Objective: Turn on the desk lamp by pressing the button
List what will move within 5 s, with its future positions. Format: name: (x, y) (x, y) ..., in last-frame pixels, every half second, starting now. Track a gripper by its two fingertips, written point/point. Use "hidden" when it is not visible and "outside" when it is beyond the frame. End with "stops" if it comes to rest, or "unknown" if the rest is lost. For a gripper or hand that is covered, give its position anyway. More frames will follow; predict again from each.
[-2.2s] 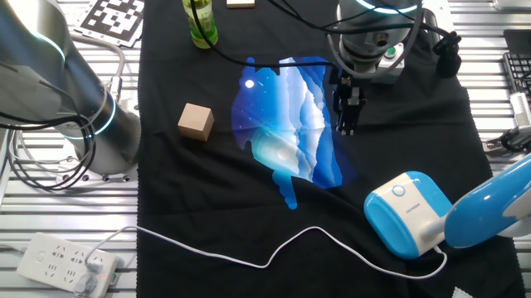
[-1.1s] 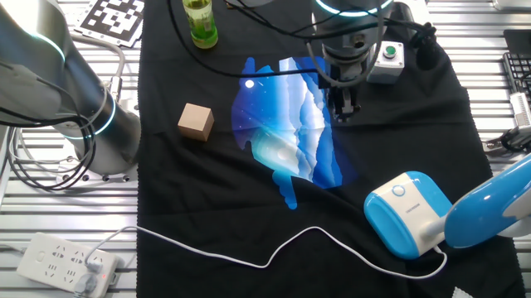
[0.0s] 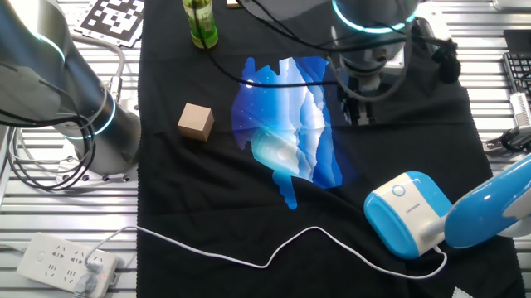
gripper: (351, 116)/(351, 116) (355, 121)/(355, 121) (361, 131)/(361, 131) (372, 133)/(372, 133) (375, 142)/(375, 142) (379, 148)/(379, 148) (388, 155)/(388, 155) (389, 155)/(389, 155) (389, 156)/(389, 156) (388, 156)/(389, 157) (387, 151)/(391, 161)

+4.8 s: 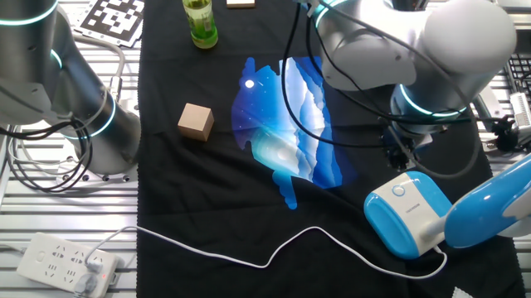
gripper: (388, 154)/(390, 159) (384, 145)/(394, 167) (382, 135)/(399, 174) (380, 141)/(398, 180) stops

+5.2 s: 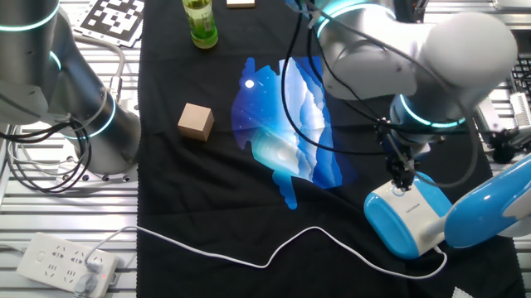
gripper: (381, 141)/(396, 181) (385, 144)/(400, 183) (384, 143)/(400, 182) (385, 144)/(400, 184) (384, 146)/(399, 186) (383, 147)/(399, 186) (384, 148)/(399, 187) (384, 149)/(400, 188) (384, 150)/(400, 189) (385, 150)/(401, 188) (384, 156)/(397, 187)

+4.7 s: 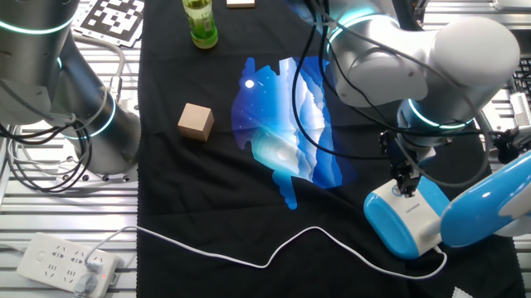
gripper: (385, 154)/(399, 186) (384, 158)/(397, 188) (384, 155)/(397, 185) (392, 135)/(408, 174) (393, 130)/(408, 170) (395, 113)/(409, 150) (392, 110)/(407, 147) (392, 109)/(408, 146) (391, 109)/(407, 146) (392, 108)/(407, 145) (392, 104)/(407, 141)

